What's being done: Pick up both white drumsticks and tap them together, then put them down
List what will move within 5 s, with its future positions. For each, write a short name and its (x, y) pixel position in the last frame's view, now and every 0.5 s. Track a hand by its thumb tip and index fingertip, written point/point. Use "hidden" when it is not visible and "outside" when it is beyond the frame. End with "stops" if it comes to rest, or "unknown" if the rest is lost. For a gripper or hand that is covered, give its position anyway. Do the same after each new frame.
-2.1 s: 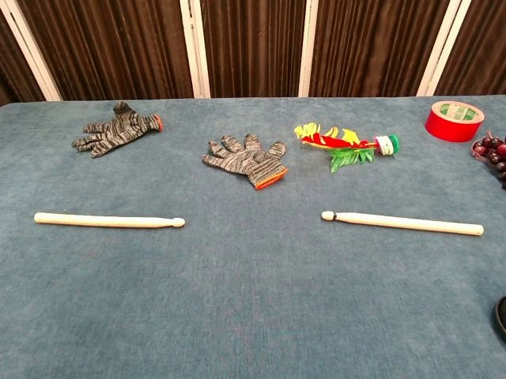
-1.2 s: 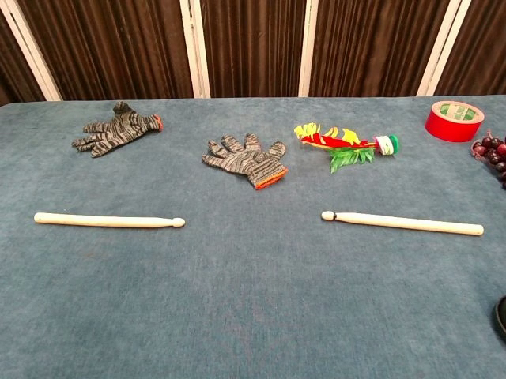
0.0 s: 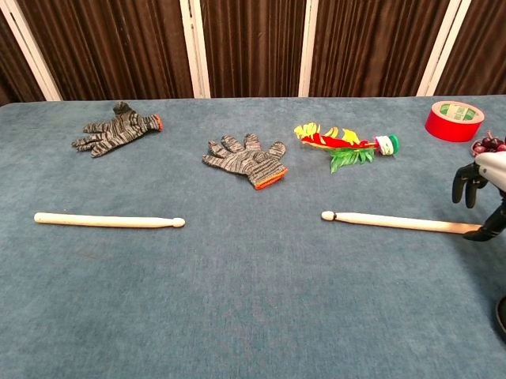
white drumstick with black ring: (402, 223) (402, 223) (402, 223) (402, 223) (402, 223) (402, 223) (402, 222) (399, 217) (397, 199) (398, 168) (472, 104)
right robot hand: (463, 236)/(456, 202) (450, 233)/(445, 207) (444, 232)/(442, 212) (443, 234)/(444, 218) (440, 235)/(442, 221) (436, 232)/(440, 221) (436, 233)/(439, 221) (433, 231)/(436, 218) (430, 216)/(434, 203) (433, 190)/(439, 176) (504, 158)/(504, 138)

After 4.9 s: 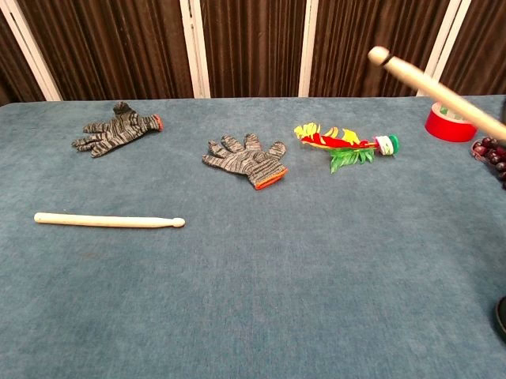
white drumstick with black ring: (465, 109) (500, 85) (448, 83) (428, 46) (436, 43) (440, 51) (438, 53) (437, 58) stops
plain white drumstick: (109, 221) (109, 221) (109, 221) (109, 221) (109, 221) (109, 221) (109, 221) (107, 221) (105, 215) (103, 203) (111, 179)
left robot hand: outside outside (9, 208)/(40, 160) (23, 211)/(46, 178) (58, 225)/(74, 204) (60, 228)/(70, 212) (65, 229)/(73, 214) (64, 229)/(65, 218) (61, 226)/(58, 217) (59, 216)/(58, 205) (68, 195)/(67, 182)
right robot hand: (504, 158)/(504, 138) outside (486, 116)/(492, 99) (467, 82)/(477, 66) (474, 76)/(483, 60) (479, 84)/(487, 68) (478, 85)/(486, 69) stops

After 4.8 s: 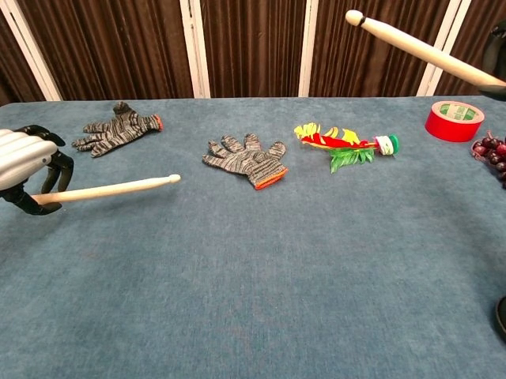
white drumstick with black ring: (439, 58) (441, 54) (438, 49) (383, 36) (333, 41) (323, 41) (328, 30) (328, 25) (319, 27) (309, 30) (305, 35)
plain white drumstick: (104, 191) (122, 162) (142, 127) (165, 100) (179, 81) (193, 71) (211, 66) (225, 53) (228, 49) (230, 47) (232, 43)
left robot hand: (61, 205)/(60, 193) (78, 179)/(77, 165) (98, 148)/(97, 133) (120, 126)/(118, 110) (134, 115)/(129, 99) (153, 120)/(145, 105) (178, 125)/(169, 112) (197, 110)/(188, 96) (199, 100)/(191, 85) (201, 97)/(193, 81) (203, 94)/(195, 79)
right robot hand: (478, 88)/(486, 74) (478, 85)/(486, 70) (472, 79)/(481, 64) (414, 66)/(424, 51) (367, 75)/(376, 60) (358, 77)/(367, 62) (362, 67)/(371, 52) (362, 63)/(370, 48) (352, 63)/(361, 49) (342, 64)/(350, 49) (338, 68)/(346, 53)

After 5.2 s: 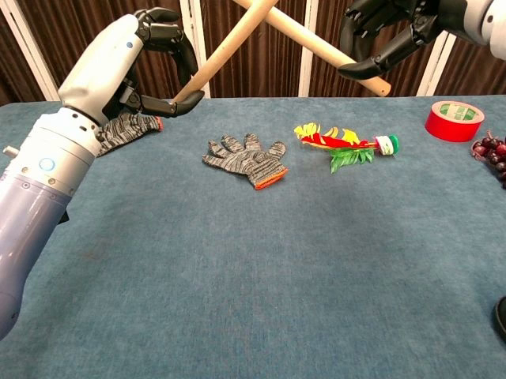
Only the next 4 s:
white drumstick with black ring: (304, 37) (304, 36) (333, 44) (382, 88) (422, 158) (425, 193) (424, 233) stops
plain white drumstick: (232, 42) (238, 45) (206, 34) (136, 50) (81, 124) (91, 187) (101, 226) (99, 235) (98, 235)
left robot hand: (203, 92)/(195, 77) (208, 96)/(199, 80) (176, 83)/(167, 65) (100, 87)/(92, 69) (39, 142)/(39, 124) (49, 193)/(53, 179) (56, 204)/(72, 188) (30, 175)/(60, 136) outside
right robot hand: (338, 70)/(345, 55) (337, 68)/(345, 53) (369, 73)/(376, 58) (425, 110)/(428, 94) (463, 170)/(462, 155) (466, 201)/(462, 184) (476, 227)/(452, 194) (484, 207)/(453, 150) outside

